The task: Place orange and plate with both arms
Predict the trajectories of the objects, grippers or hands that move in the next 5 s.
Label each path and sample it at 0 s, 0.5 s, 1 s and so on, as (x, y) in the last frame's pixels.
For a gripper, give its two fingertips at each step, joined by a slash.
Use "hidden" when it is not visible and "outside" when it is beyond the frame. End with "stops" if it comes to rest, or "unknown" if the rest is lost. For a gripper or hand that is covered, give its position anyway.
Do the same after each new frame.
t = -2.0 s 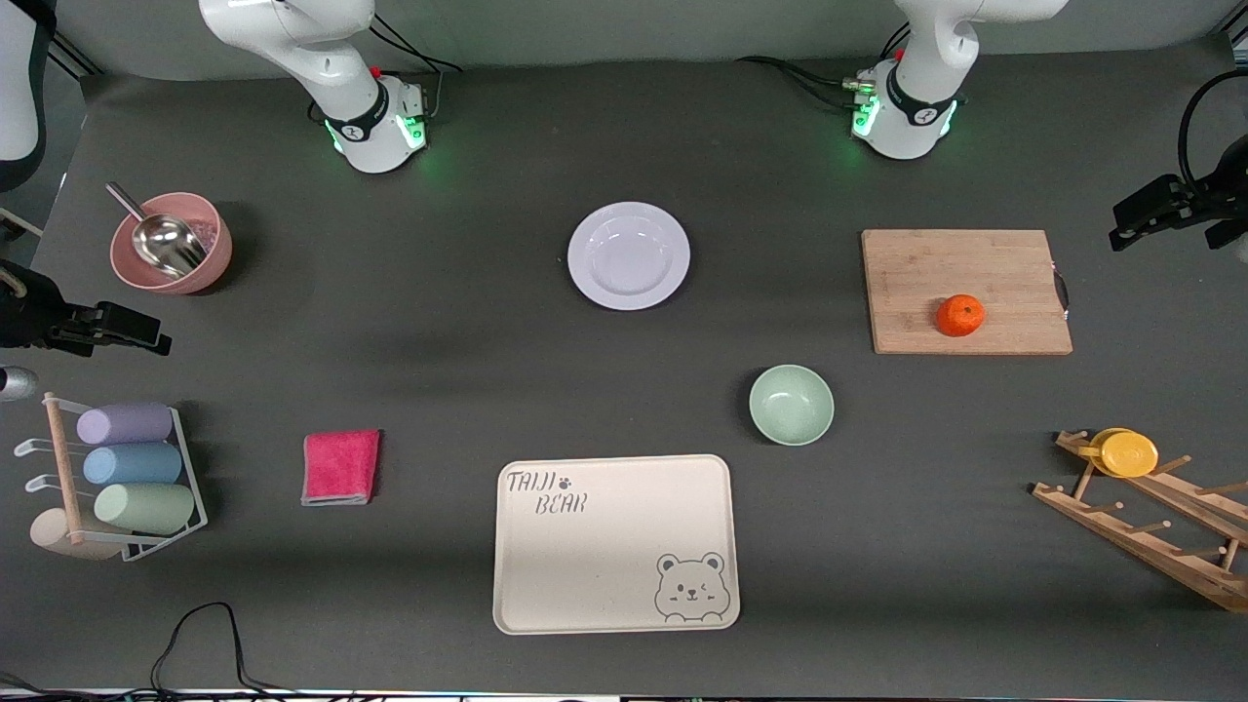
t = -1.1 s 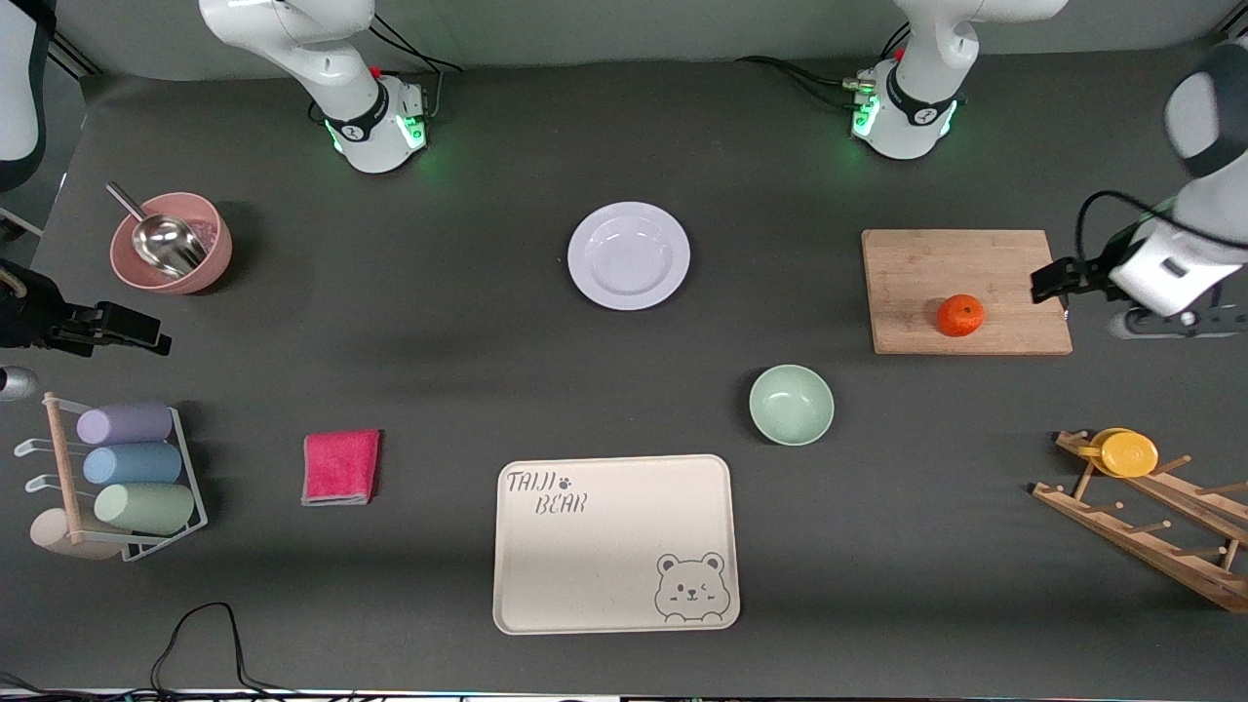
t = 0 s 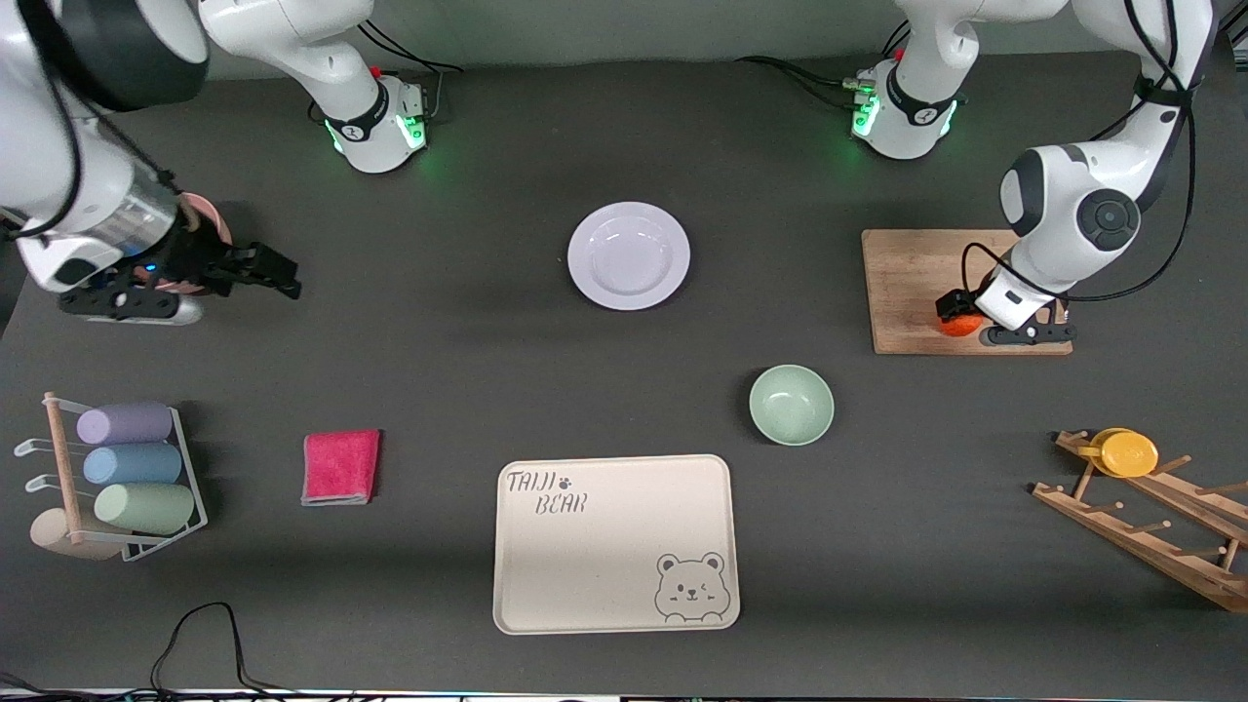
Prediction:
orange: (959, 316) (962, 316) (971, 316) (945, 274) (803, 244) (660, 215) hidden hidden hidden (616, 257) (616, 258)
robot's left gripper: (945, 317)/(997, 314) (942, 318)/(982, 316) (950, 317)/(989, 315) (917, 275)/(962, 265) (741, 230)/(785, 216) (609, 208)/(649, 200) (604, 249)/(639, 242) (596, 258)/(641, 249) (608, 268)/(657, 254) (706, 310)/(762, 288) (864, 327)/(927, 298)
robot's right gripper: (230, 291)/(294, 294) (319, 271)/(377, 274) (386, 266)/(429, 263) (442, 257)/(467, 246) (468, 259)/(484, 244) (478, 271)/(488, 252) (491, 285)/(499, 266) (509, 281)/(512, 272) (513, 278)/(516, 270) (540, 270)/(544, 261) (562, 263)/(565, 254)

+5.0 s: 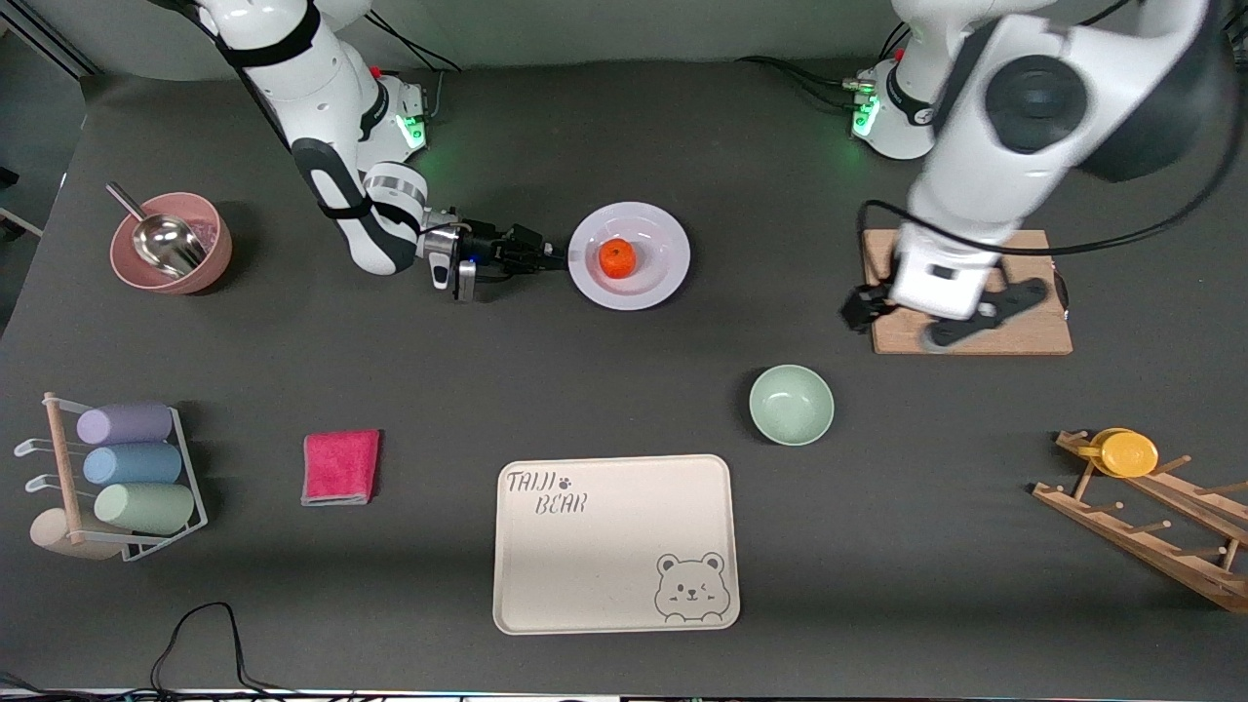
orange: (616, 257) (620, 259) (623, 261) (625, 264) (610, 279) (595, 295) (584, 327) (587, 409) (590, 491) (594, 549) (596, 549)
pale lavender plate: (628, 255) (632, 257) (636, 259) (639, 262) (625, 278) (611, 294) (601, 327) (604, 410) (607, 492) (609, 550) (610, 549)
robot's left gripper: (853, 326)/(915, 298) (1047, 327)/(1116, 302) (1101, 262)/(1176, 243) (1080, 249)/(1157, 238) (1068, 248)/(1145, 238) stops
robot's right gripper: (561, 264)/(564, 255) (574, 262)/(578, 253) (586, 261)/(589, 254) (592, 265)/(592, 264) (586, 280)/(586, 279) (554, 276)/(554, 275) (539, 338)/(539, 337) (552, 447)/(552, 447) (547, 522)/(547, 522) (549, 550)/(549, 550) (555, 545)/(555, 545)

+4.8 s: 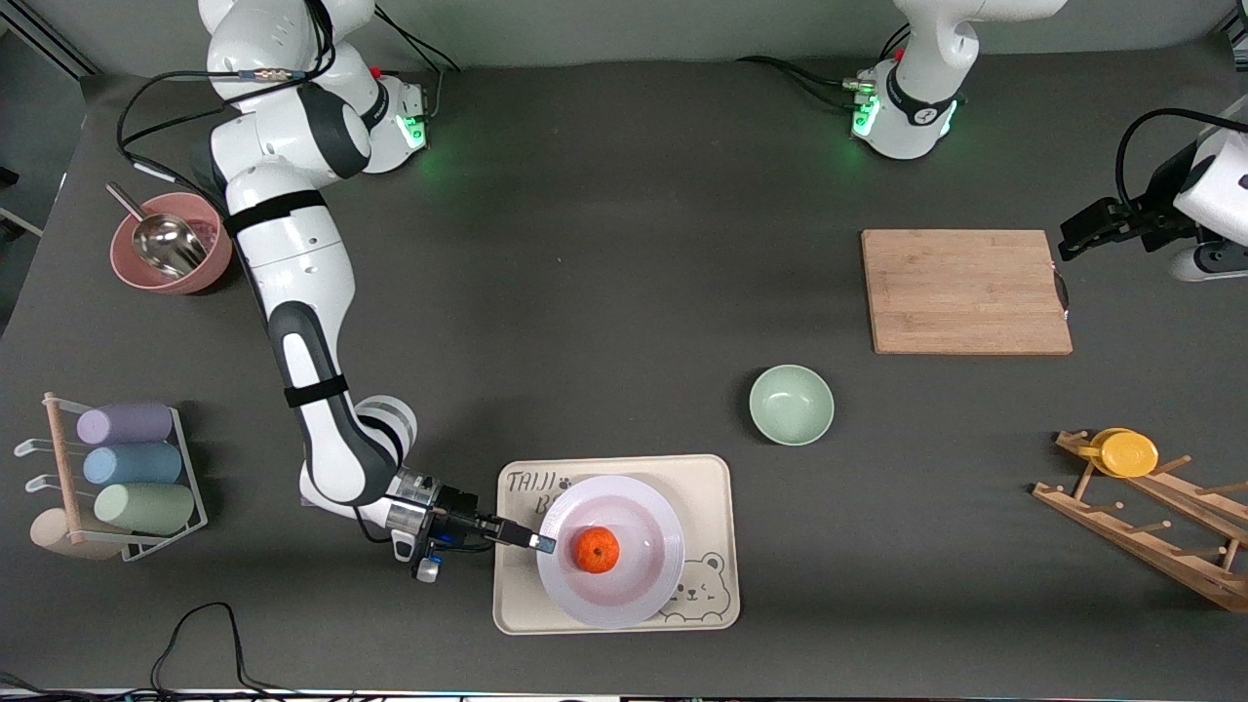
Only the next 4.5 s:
robot's right gripper: (554, 547)/(554, 547) (554, 544)/(555, 544) (553, 541)/(557, 541) (545, 538)/(551, 538) (505, 534)/(514, 534) (429, 504)/(450, 503) (272, 425)/(322, 415) (153, 360)/(223, 352) (95, 323)/(168, 320) (86, 316)/(159, 315)

